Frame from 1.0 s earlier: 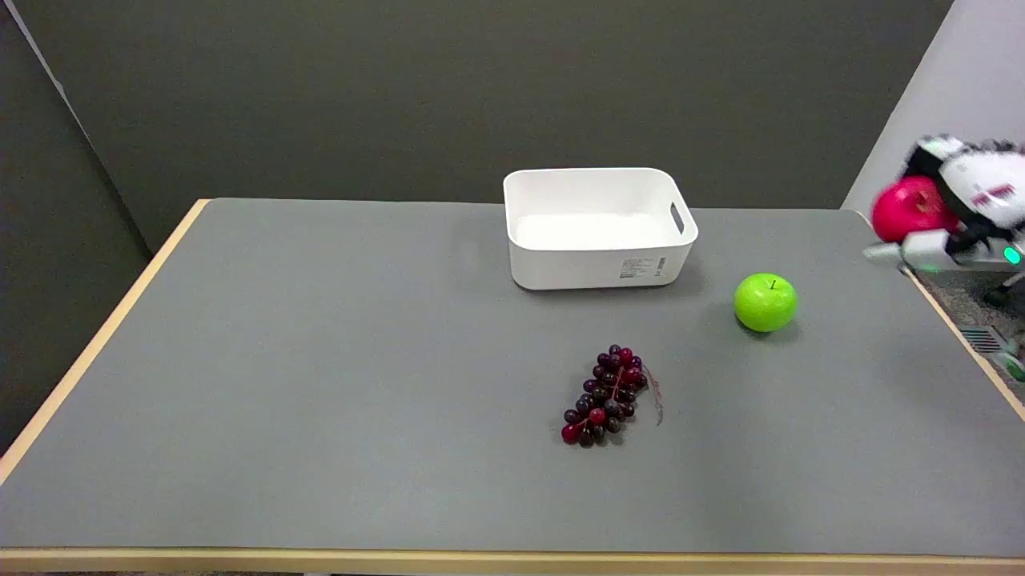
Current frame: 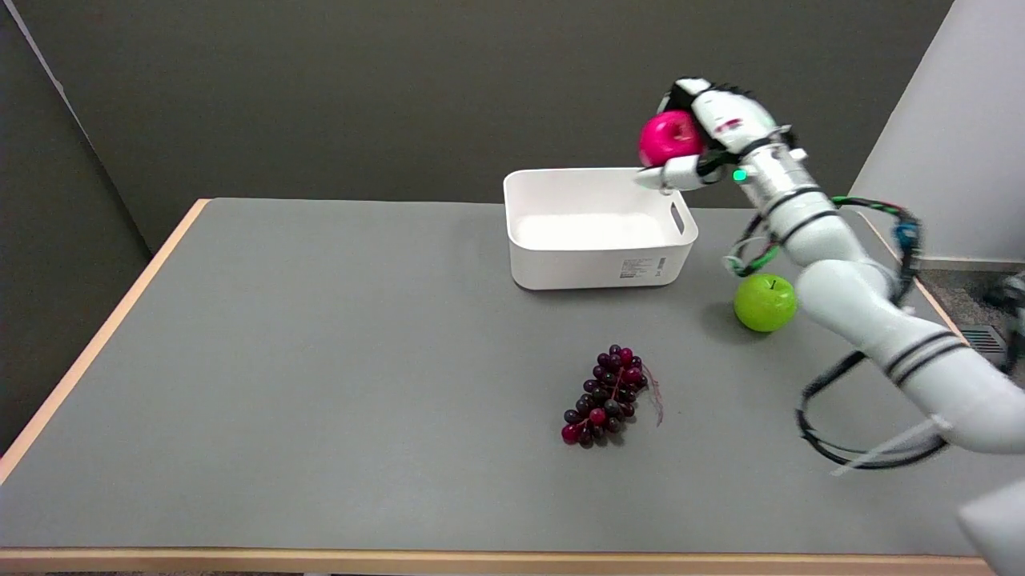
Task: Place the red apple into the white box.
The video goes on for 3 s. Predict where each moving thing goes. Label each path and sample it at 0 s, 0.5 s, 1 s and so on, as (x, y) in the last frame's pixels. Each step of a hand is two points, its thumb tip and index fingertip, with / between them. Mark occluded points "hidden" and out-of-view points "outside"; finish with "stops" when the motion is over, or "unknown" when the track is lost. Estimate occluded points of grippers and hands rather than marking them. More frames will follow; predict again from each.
red apple: (671, 142) (597, 166) (577, 154) (601, 195) (610, 223) (635, 212) (645, 216)
white robot hand: (637, 178)/(660, 115) (570, 200)/(589, 142) (551, 171)/(564, 123) (581, 167)/(595, 121) (587, 164)/(604, 113) (561, 157)/(584, 96) (567, 147)/(583, 91)

